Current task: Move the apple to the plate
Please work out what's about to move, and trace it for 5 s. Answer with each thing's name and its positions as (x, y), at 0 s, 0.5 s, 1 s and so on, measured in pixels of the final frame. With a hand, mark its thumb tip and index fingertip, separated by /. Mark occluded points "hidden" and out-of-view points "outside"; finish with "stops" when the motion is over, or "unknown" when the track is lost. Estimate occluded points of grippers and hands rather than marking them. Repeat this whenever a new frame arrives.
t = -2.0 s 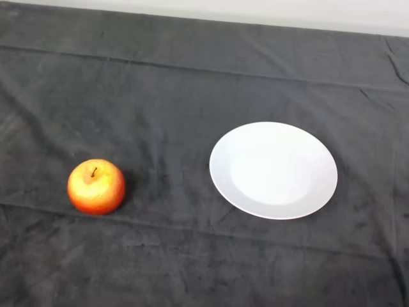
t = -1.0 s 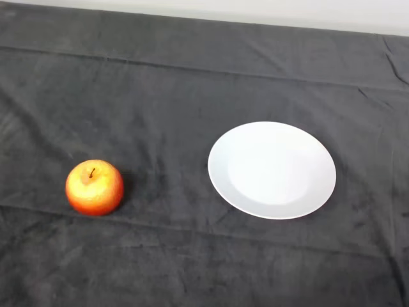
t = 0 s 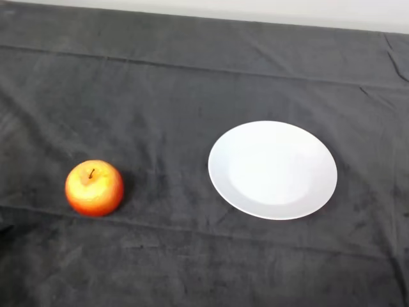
red and yellow apple: (96, 187) (96, 187) (96, 187) (98, 183) (105, 175) (113, 174) (125, 153) (165, 147) (201, 149) (252, 150) (270, 173)
black robot hand: (13, 226)/(0, 138) (78, 230)/(0, 128) (118, 223)/(22, 120) (138, 217)/(56, 106) (151, 195)/(121, 131) (157, 193)/(134, 138) (160, 175)/(145, 118) (199, 169)/(188, 111) (233, 174)/(227, 114) (282, 181)/(284, 116) (297, 207)/(305, 142)

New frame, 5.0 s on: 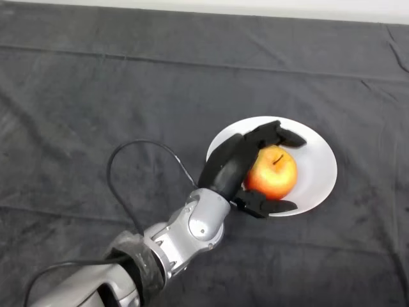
red and yellow apple: (270, 173) (260, 173) stops
black robot hand: (297, 207)/(305, 142) (289, 218)/(276, 88) (255, 187)/(229, 56) (210, 148)/(150, 1) (132, 143)/(29, 3) (52, 168)/(0, 48) outside outside outside outside outside

